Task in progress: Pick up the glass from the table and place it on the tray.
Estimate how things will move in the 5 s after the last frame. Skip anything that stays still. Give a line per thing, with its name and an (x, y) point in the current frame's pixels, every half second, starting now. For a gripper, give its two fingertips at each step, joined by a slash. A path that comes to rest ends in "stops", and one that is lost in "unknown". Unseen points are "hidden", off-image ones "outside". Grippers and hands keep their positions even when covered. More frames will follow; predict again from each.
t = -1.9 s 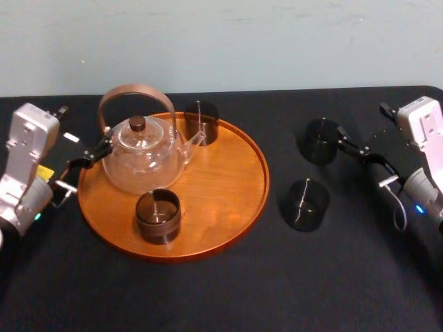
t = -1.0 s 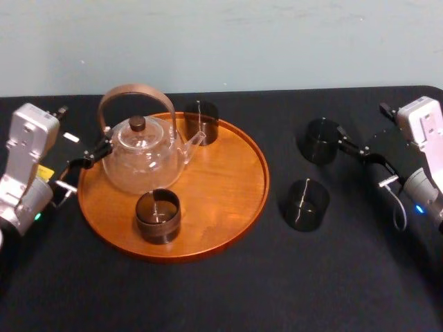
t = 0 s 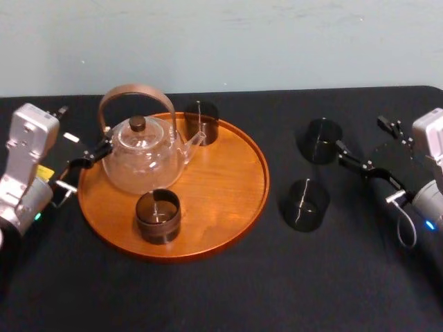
smoky glass cup: (307, 205) (307, 205) (307, 205) (307, 205) (306, 204) (305, 204) (305, 204) (304, 203) (302, 201) (299, 200) (298, 199)
robot's right gripper: (340, 145)/(379, 124) (329, 164)/(367, 141) (303, 194)/(337, 169) (299, 211)/(333, 184) (300, 221)/(334, 195) (296, 234)/(329, 208) (300, 235)/(332, 211) (297, 223)/(329, 200) (283, 218)/(314, 195) (276, 211)/(307, 189) (278, 210)/(306, 189)

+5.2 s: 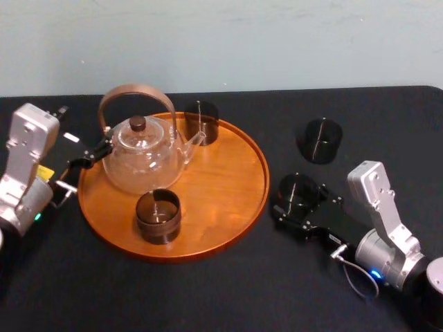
smoky glass cup: (298, 199) (291, 188) (269, 175) (242, 175) (219, 183) (218, 194) (217, 198) (215, 200) (213, 203) stops
robot's right gripper: (278, 210)/(305, 189) (272, 199)/(300, 177) (248, 188)/(276, 163) (220, 185)/(247, 159) (200, 199)/(225, 172) (200, 210)/(225, 183) (197, 212)/(222, 186) (194, 216)/(218, 190) (194, 218)/(219, 192) (194, 219)/(221, 191) (194, 222)/(221, 193)

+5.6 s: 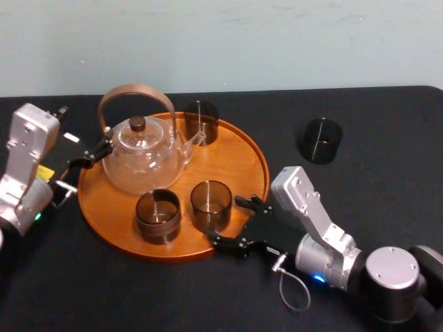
robot's right gripper: (209, 233)/(236, 204) (234, 230)/(262, 200) (279, 212)/(311, 188) (305, 191)/(339, 172) (320, 175)/(355, 159) (329, 166)/(364, 152) (317, 157)/(351, 143) (306, 153)/(339, 139) (307, 146)/(340, 132) (302, 139)/(334, 125) (299, 138)/(331, 124)

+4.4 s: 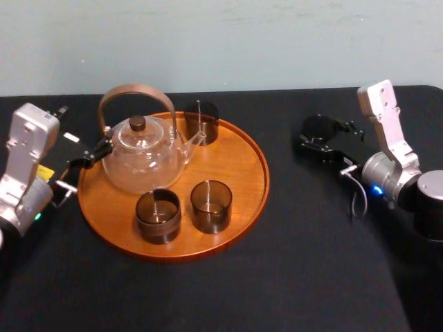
smoky glass cup: (318, 138) (318, 138) (317, 138) (317, 138) (305, 134) (290, 133) (279, 135) (271, 136) (263, 138) (253, 139) (244, 140)
robot's right gripper: (303, 140)/(336, 126) (299, 138)/(331, 124) (301, 137)/(330, 125) (301, 138)/(330, 126) (287, 135)/(316, 119) (273, 136)/(302, 117) (260, 141)/(289, 119) (255, 142)/(283, 120) (246, 143)/(273, 121) (236, 144)/(263, 122) (228, 145)/(255, 123)

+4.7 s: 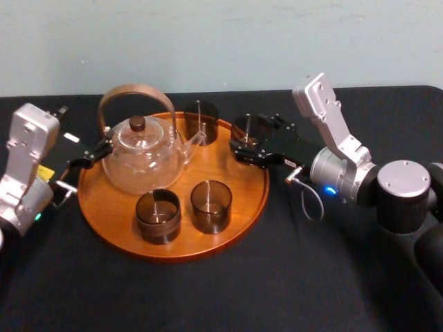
smoky glass cup: (249, 139) (240, 141) (235, 146) (232, 152) (232, 154) (232, 155) (232, 160) stops
robot's right gripper: (233, 144)/(260, 122) (224, 147)/(251, 124) (219, 151)/(245, 129) (218, 158)/(243, 136) (217, 159)/(242, 137) (217, 159)/(242, 137) (216, 160)/(244, 136) (220, 163)/(248, 140) (228, 174)/(255, 151) (238, 181)/(266, 156) (260, 177)/(289, 152)

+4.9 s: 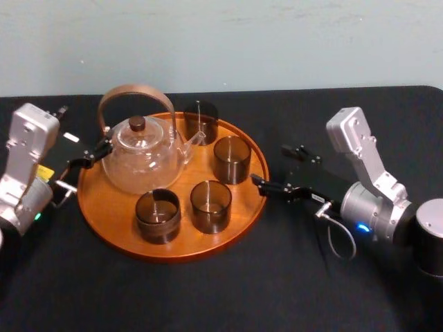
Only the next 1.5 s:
robot's right gripper: (255, 178)/(284, 153) (282, 165)/(314, 142) (314, 145)/(350, 127) (322, 140)/(359, 123)

